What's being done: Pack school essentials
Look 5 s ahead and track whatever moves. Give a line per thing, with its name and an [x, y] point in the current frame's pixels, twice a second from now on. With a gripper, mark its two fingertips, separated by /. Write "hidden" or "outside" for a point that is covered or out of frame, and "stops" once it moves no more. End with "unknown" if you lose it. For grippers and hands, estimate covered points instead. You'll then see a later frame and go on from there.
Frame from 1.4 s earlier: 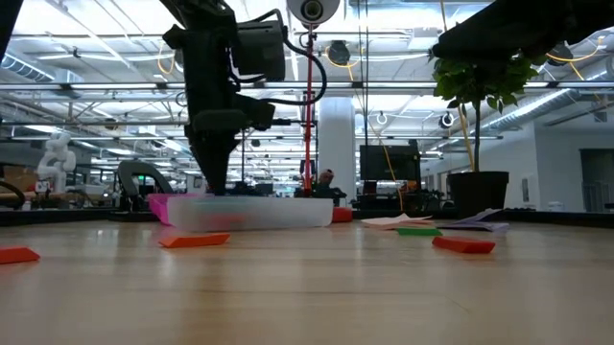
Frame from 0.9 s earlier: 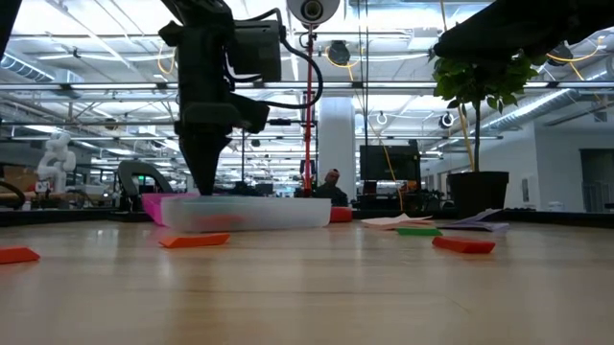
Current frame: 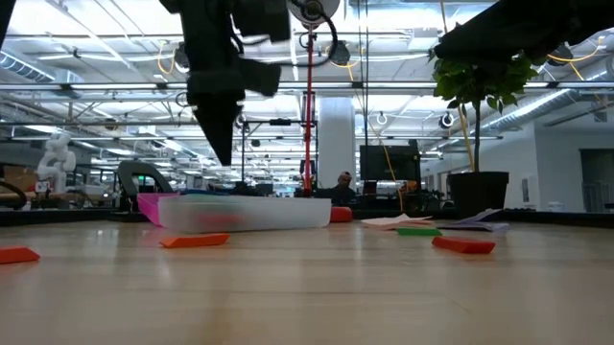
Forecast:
red eraser: [463, 245] [463, 245] [463, 245] [463, 245] [463, 245] [463, 245] [468, 244] [473, 243] [472, 243] [458, 229] [424, 192]
robot's left gripper: [227, 165]/[227, 166] [234, 94]/[232, 92] [238, 86]/[235, 83] [246, 78]/[245, 72] [244, 72]/[242, 66] [245, 72]/[243, 66] [244, 72]/[243, 65] [245, 72]/[243, 65] [245, 72]/[243, 65] [245, 72]/[243, 66] [254, 83]/[252, 79]
robot's right gripper: [439, 47]/[434, 54] [441, 55]/[435, 63] [459, 137]/[454, 142] [482, 182]/[466, 186] [454, 210]/[452, 206] [437, 230]/[445, 216] [483, 259]/[487, 239] [512, 235]/[515, 225] [478, 256]/[482, 253] [482, 263]/[482, 260] [461, 226]/[459, 224]

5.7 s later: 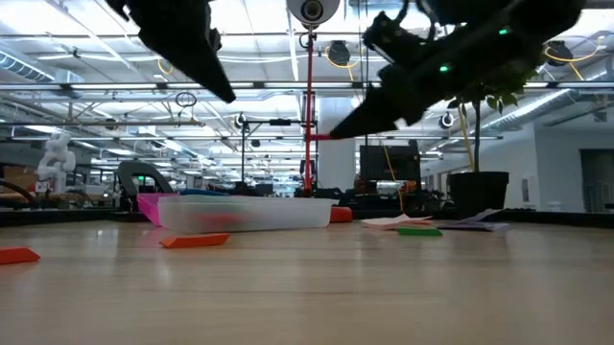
red eraser: [326, 137] [308, 144] [294, 170] [296, 202] [296, 213] stops
robot's left gripper: [235, 97]/[233, 95] [239, 100]/[237, 98] [252, 104]/[253, 101] [253, 104]/[254, 101] [253, 103]/[254, 101] [256, 102]/[257, 99] [261, 97]/[263, 94] [264, 95]/[265, 92] [266, 94]/[267, 91] stops
robot's right gripper: [332, 141]/[334, 140] [315, 144]/[315, 142] [297, 173]/[296, 170] [304, 196]/[302, 191] [304, 183]/[302, 175] [374, 145]/[364, 147] [431, 182]/[420, 181] [431, 211]/[420, 205] [423, 228]/[416, 223] [420, 249]/[415, 243] [420, 250]/[417, 247]

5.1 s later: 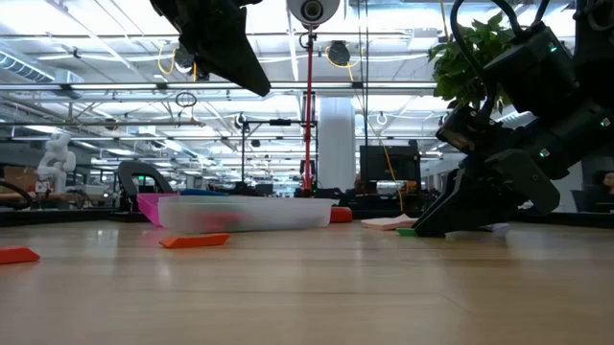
green eraser: [419, 232] [419, 232] [383, 211] [337, 187] [306, 166] [290, 145] [296, 182] [304, 191] [309, 198] stops
robot's right gripper: [420, 250]/[418, 247] [416, 244]/[413, 242] [383, 218]/[381, 216] [329, 191]/[328, 188] [308, 176]/[307, 172] [290, 146]/[288, 144] [290, 175]/[287, 173] [295, 187]/[292, 186] [300, 192]/[295, 190] [317, 180]/[315, 178] [321, 193]/[321, 192]

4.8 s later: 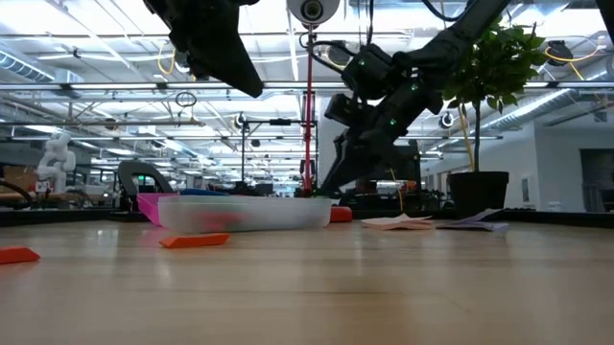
green eraser: [310, 199] [310, 202] [309, 208] [308, 213] [307, 218] stops
orange eraser: [195, 241] [195, 241] [195, 241] [195, 241] [195, 241] [195, 241] [197, 241] [200, 241] [211, 225] [252, 159] [279, 130]
robot's left gripper: [260, 93]/[261, 89] [264, 89]/[265, 86] [265, 89]/[266, 85] [266, 87]/[268, 82] [222, 117]/[225, 108] [181, 217]/[193, 222] [179, 224]/[192, 229] [185, 245]/[194, 250] [190, 235]/[196, 238] [245, 157]/[252, 155] [277, 114]/[284, 112]
robot's right gripper: [322, 192]/[321, 191] [315, 196]/[315, 196] [313, 195]/[313, 195] [378, 122]/[377, 122] [427, 89]/[426, 90] [432, 93]/[431, 93] [432, 93]/[431, 93] [433, 95]/[433, 96] [433, 95]/[433, 96] [434, 96]/[434, 96] [437, 100]/[436, 100]

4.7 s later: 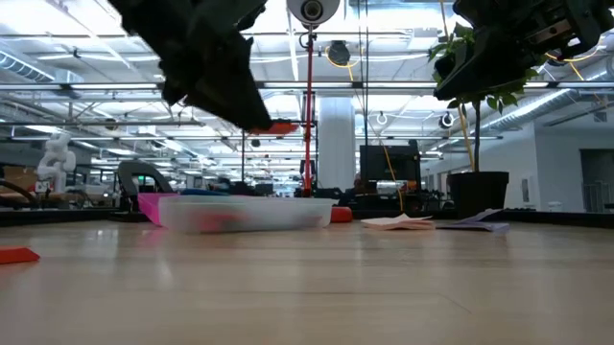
orange eraser: [272, 128] [284, 131] [298, 154] [306, 191] [304, 196] [303, 200] [303, 212] stops
robot's left gripper: [263, 128]/[270, 125] [283, 120]/[289, 118] [294, 154]/[301, 153] [297, 195]/[304, 195] [293, 197]/[300, 198] [289, 197]/[301, 198] [290, 161]/[308, 157] [238, 89]/[251, 73] [102, 64]/[91, 7] outside outside
robot's right gripper: [435, 97]/[435, 98] [438, 101]/[437, 102] [439, 102]/[438, 102] [441, 109]/[440, 110] stops

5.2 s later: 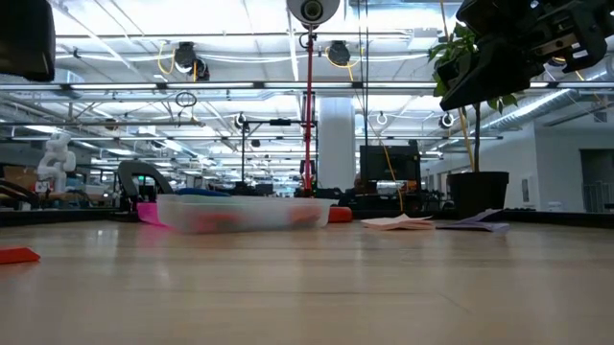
red-orange eraser: [4, 256] [4, 256] [7, 256] [29, 244] [130, 189] [235, 139] [267, 149] [294, 162] [293, 182] [286, 194] [281, 212]
robot's left gripper: outside outside outside outside [101, 202]/[102, 201] [246, 122]/[252, 119] [282, 131]/[289, 131] [290, 164]/[297, 164] [288, 185]/[294, 184] [281, 192]/[288, 191] [274, 195]/[288, 193]
robot's right gripper: [441, 108]/[440, 108] [441, 108]/[440, 108] [441, 108]/[440, 108] [441, 108]/[440, 108] [441, 108]/[440, 109] [442, 110]/[441, 110] [447, 117]/[446, 117] stops

